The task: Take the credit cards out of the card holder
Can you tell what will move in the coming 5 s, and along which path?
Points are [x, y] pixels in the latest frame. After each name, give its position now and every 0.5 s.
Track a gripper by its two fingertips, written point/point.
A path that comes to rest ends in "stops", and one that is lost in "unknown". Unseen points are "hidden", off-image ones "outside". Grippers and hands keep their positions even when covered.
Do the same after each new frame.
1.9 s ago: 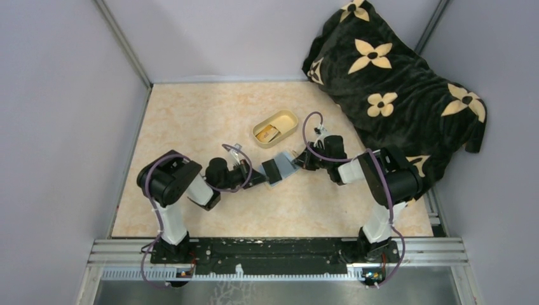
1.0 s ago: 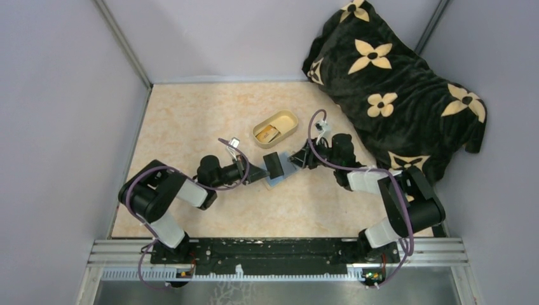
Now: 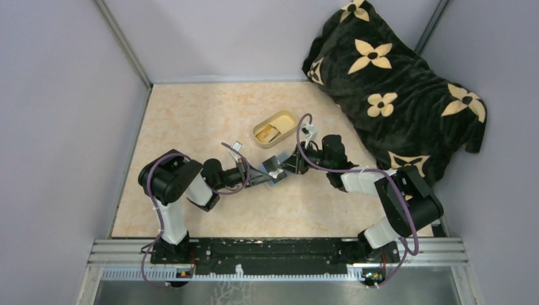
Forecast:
black credit card: [275, 169] [276, 169] [279, 175] [277, 185] [277, 185] [277, 185] [279, 179] [277, 163] [278, 157] stops
robot's left gripper: [272, 177]/[272, 177] [272, 173]/[272, 173] [267, 173]/[268, 172] [269, 172]/[269, 172] [270, 176]/[269, 177] [274, 179]/[274, 179] [275, 173]/[275, 173] [272, 157]/[272, 157] [272, 152]/[272, 152] stops
robot's right gripper: [278, 166]/[279, 165] [277, 165]/[277, 165] [280, 173]/[280, 173] [279, 183]/[279, 183] [278, 182]/[278, 182] [278, 182]/[278, 182] [285, 164]/[289, 161] [288, 161]/[292, 159] [287, 163]/[290, 161] stops

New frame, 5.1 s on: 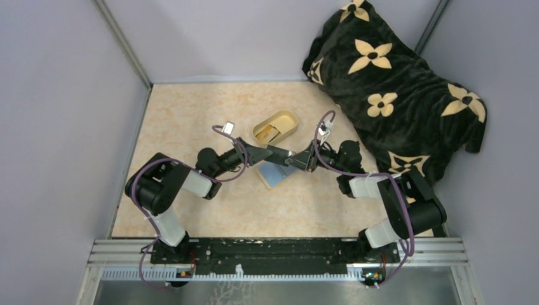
black credit card: [279, 156] [278, 157] [276, 157] [275, 158] [277, 144] [280, 123] [278, 120] [273, 125] [270, 129] stops
robot's left gripper: [273, 151]/[273, 151] [272, 153]/[272, 153] [270, 156]/[270, 156] [271, 161]/[271, 161] [270, 163]/[272, 163] [258, 160]/[261, 159] [253, 161]/[255, 160] [249, 162]/[252, 161] stops
robot's right gripper: [286, 159]/[287, 159] [285, 159]/[285, 159] [284, 157]/[284, 157] [284, 153]/[284, 153] [284, 141]/[284, 141] [286, 116]/[286, 116] [282, 116]/[282, 116] [275, 122]/[275, 122] [274, 125]/[275, 125] [275, 121]/[277, 121] [282, 119]/[282, 119]

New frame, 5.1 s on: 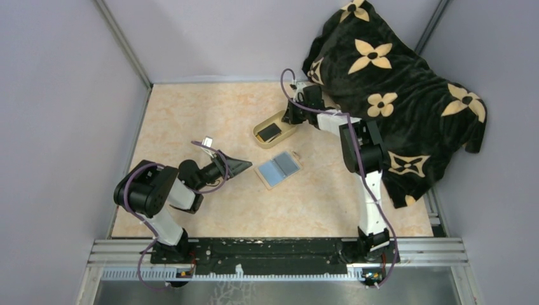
card holder with blue sleeves: [278, 169] [278, 169] [278, 169] [278, 169] [278, 169] [276, 170] [273, 170] [273, 170] [269, 168] stops
robot's left gripper: [248, 164]/[251, 162] [248, 164]/[251, 163] [247, 167]/[250, 166] [247, 168]/[250, 166] [259, 172]/[260, 171] [269, 178]/[269, 178] [265, 176]/[265, 176] stops
robot's right gripper: [282, 121]/[282, 121] [277, 128]/[277, 128] [274, 130]/[274, 130] [282, 123]/[282, 123] [298, 147]/[298, 147] [299, 165]/[299, 165] [295, 177]/[295, 177] [291, 177]/[291, 177] [287, 174]/[287, 174] [286, 171]/[286, 171] [284, 171]/[284, 171]

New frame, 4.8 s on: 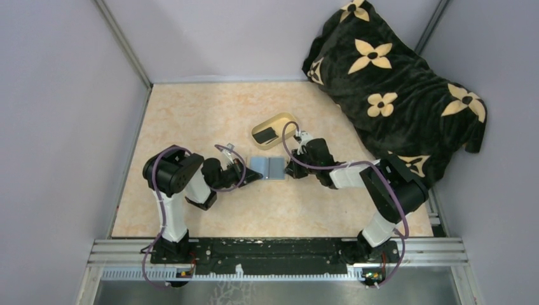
card holder with blue sleeves: [268, 168] [264, 168] [262, 169] [260, 170] [258, 175] [253, 180] [250, 182] stops
robot's left gripper: [262, 175]/[262, 175] [262, 175]/[262, 175] [262, 175]/[262, 175] [262, 175]/[262, 175] [263, 176]/[263, 176] [258, 181]/[258, 181] [244, 182]/[244, 182] [239, 194]/[239, 194] stops
robot's right gripper: [284, 171]/[284, 171] [281, 170]/[281, 170] [277, 169]/[277, 169] [274, 167]/[274, 167] [272, 166]/[272, 166] [265, 173]/[265, 173] [264, 173]/[264, 173] [264, 173]/[264, 173] [264, 173]/[264, 173] [261, 175]/[261, 175] [259, 178]/[259, 178]

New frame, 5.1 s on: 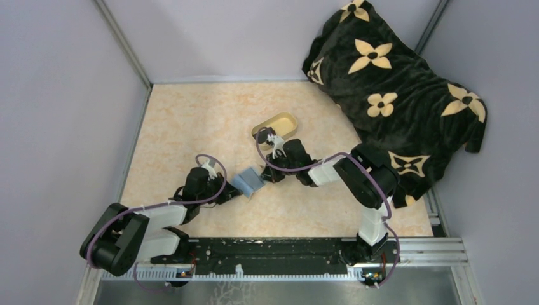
black credit card with chip: hidden hidden hidden [246, 189] [242, 190] [242, 190] [245, 189] [248, 188] [252, 186] [263, 177] [268, 158]
robot's left gripper: [241, 193]/[241, 193] [241, 193]/[241, 193] [241, 192]/[241, 192] [236, 178]/[236, 178] [234, 180]/[235, 179] [238, 190]/[240, 190] [239, 198]/[240, 197] [241, 197]/[242, 196] [242, 196]/[243, 196] [239, 195]/[243, 194] [249, 168]/[255, 169]
robot's right gripper: [259, 178]/[259, 178] [256, 183]/[256, 183] [253, 182]/[253, 182] [243, 192]/[243, 192] [244, 193]/[244, 193] [252, 188]/[252, 188] [250, 189]/[254, 187] [252, 189]/[252, 189] [257, 187]/[257, 187] [268, 177]/[268, 177] [272, 160]/[272, 160]

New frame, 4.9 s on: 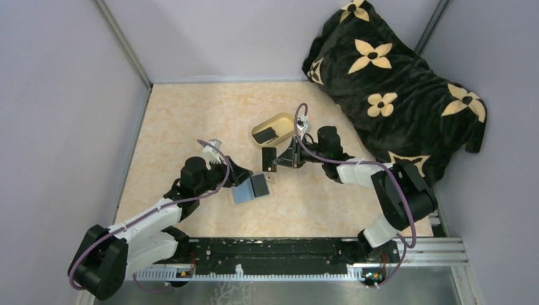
black credit card with chip: [269, 159] [264, 153] [262, 150] [261, 152] [262, 159] [266, 171] [269, 176] [270, 176] [270, 176] [270, 175] [268, 148]
robot's left gripper: [245, 172]/[252, 172] [254, 162]/[258, 164] [257, 160]/[258, 161] [257, 162]/[257, 162] [256, 166]/[256, 166] [259, 184]/[259, 184] [260, 185]/[260, 185] [261, 186]/[261, 186] [261, 185]/[261, 185] [262, 183]/[262, 183] [252, 172]/[255, 175]
robot's right gripper: [273, 161]/[273, 161] [268, 152]/[268, 152] [267, 152]/[267, 152] [265, 154]/[265, 154] [269, 157]/[269, 156] [275, 156]/[276, 153] [273, 163]/[273, 160] [274, 159]/[275, 153] [271, 165]/[271, 162] [271, 165]/[271, 165] [272, 136]/[272, 136]

